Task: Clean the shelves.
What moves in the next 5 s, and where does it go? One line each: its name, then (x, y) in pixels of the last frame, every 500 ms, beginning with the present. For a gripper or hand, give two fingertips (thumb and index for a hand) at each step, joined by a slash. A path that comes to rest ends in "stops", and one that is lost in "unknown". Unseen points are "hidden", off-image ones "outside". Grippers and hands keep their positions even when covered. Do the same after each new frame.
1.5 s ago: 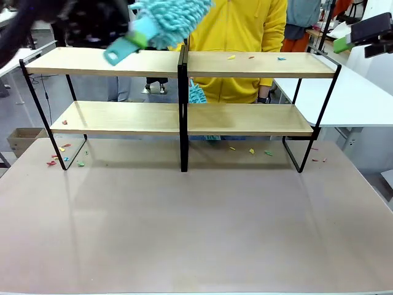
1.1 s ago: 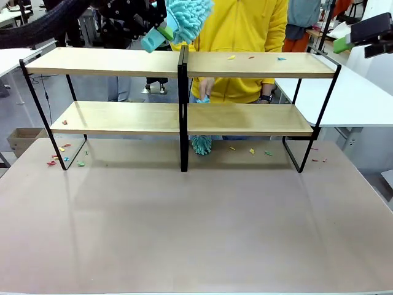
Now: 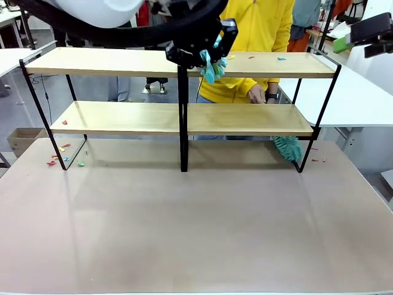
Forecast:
turquoise microfiber duster: (213, 58) (247, 64) (288, 66) (300, 55) (305, 41) (257, 9) (140, 2) hidden hidden hidden hidden
turquoise microfiber duster: (281, 133) (267, 125) (234, 116) hidden hidden hidden hidden (193, 133) stops
red paper scrap: (251, 57) hidden hidden hidden (325, 176) stops
blue paper scrap: (281, 59) (281, 59) hidden hidden (300, 158) stops
hand on the left: (263, 100)/(259, 105) (249, 97)/(245, 102) (216, 98)/(213, 103) outside outside outside outside outside outside outside outside
hand on the right: (265, 108)/(265, 115) (267, 112)/(268, 119) (267, 115)/(268, 123) (261, 120)/(262, 129) (253, 127)/(255, 136) (253, 128)/(254, 138) (254, 120)/(256, 129) (265, 118)/(266, 127) (266, 119)/(267, 128) (265, 121)/(265, 130) (264, 122)/(263, 132)
robot's left gripper: (221, 72)/(215, 73) (254, 82)/(248, 83) (300, 83)/(294, 85) (345, 70)/(338, 73) (322, 46)/(315, 50) (259, 13)/(253, 16) outside outside outside outside outside

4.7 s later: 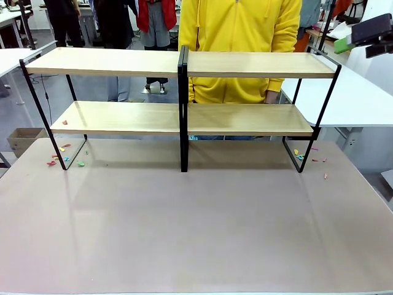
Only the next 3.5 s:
turquoise microfiber duster: hidden hidden (50, 170) (76, 219) (96, 220) stops
hand on the right: (264, 121)/(264, 130) (264, 123)/(263, 133) (263, 125)/(261, 136) stops
robot's left gripper: outside outside outside outside/(1, 223) (15, 193)/(14, 190) (21, 122)/(11, 137) (27, 112)/(18, 134) (25, 113)/(16, 134)
robot's right gripper: (368, 56)/(339, 49) (354, 83)/(334, 68) (324, 158)/(321, 129) (311, 179)/(304, 150) (318, 174)/(311, 145) (318, 157)/(319, 121) (318, 150)/(323, 112) (318, 150)/(322, 113)

